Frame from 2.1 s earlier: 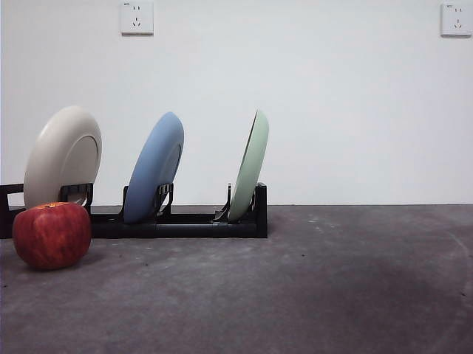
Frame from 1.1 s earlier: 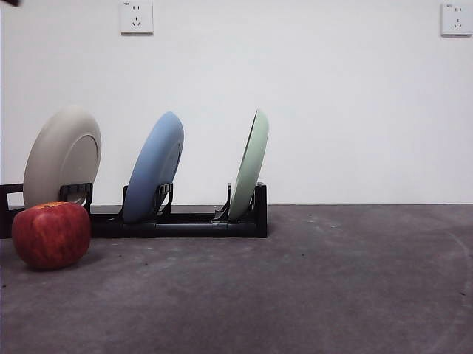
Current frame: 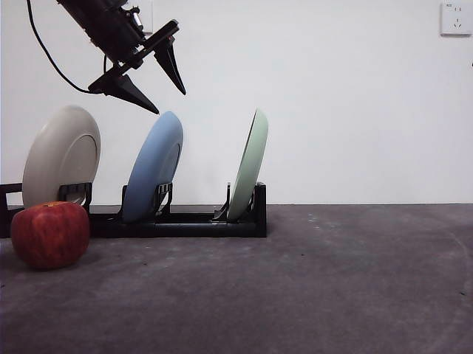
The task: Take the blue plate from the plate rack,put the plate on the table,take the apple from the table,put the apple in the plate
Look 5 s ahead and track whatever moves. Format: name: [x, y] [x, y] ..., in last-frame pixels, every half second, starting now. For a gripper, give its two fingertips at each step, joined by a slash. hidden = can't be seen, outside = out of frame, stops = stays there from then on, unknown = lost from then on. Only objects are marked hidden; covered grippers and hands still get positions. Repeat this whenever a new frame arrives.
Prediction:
blue plate: [154, 167] [154, 167] [154, 167] [154, 156] [158, 70] [183, 27] hidden [197, 70] [198, 160] [195, 214] [195, 248]
left gripper: [158, 114]/[185, 94] [158, 125]/[187, 117] [169, 122]/[180, 121] [172, 109]/[182, 110] outside outside outside outside [264, 154]/[271, 160] [264, 210]/[270, 216] [255, 234]/[275, 247]

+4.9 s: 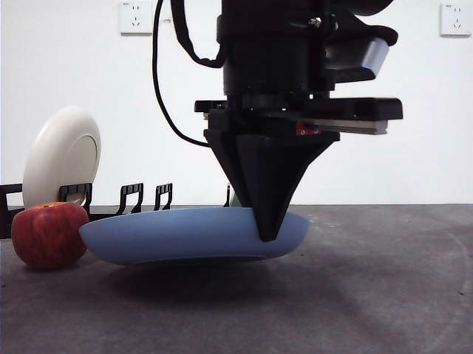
blue plate: [194, 235] [195, 280] stops
red apple: [52, 235] [52, 235] [52, 235] [52, 235] [52, 235] [52, 235] [58, 224] [86, 168] [154, 120] [211, 214] [214, 226]
left gripper: [262, 235]/[268, 241] [238, 233]/[293, 260] outside outside outside outside outside outside outside outside outside
right gripper: outside outside [389, 42]/[406, 60] [180, 50]/[243, 92] [58, 115]/[141, 144] [10, 205]/[99, 208] [12, 239]/[101, 234] [47, 184]/[119, 183] [115, 138]/[186, 134] [166, 236]/[247, 223] [167, 248]/[251, 235]

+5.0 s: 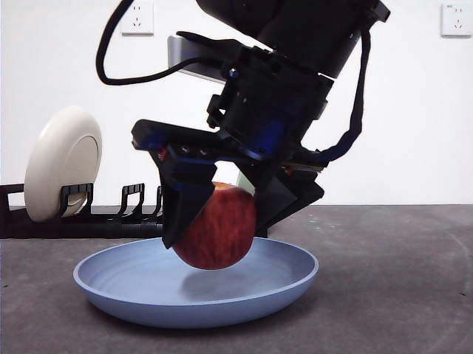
red apple: [214, 226] [214, 226] [212, 244] [207, 252] stops
right gripper: [167, 248]/[251, 235] [167, 248]/[251, 235] [165, 242]/[254, 231] [174, 212]/[258, 211] [327, 35]/[336, 35] outside outside outside outside outside outside

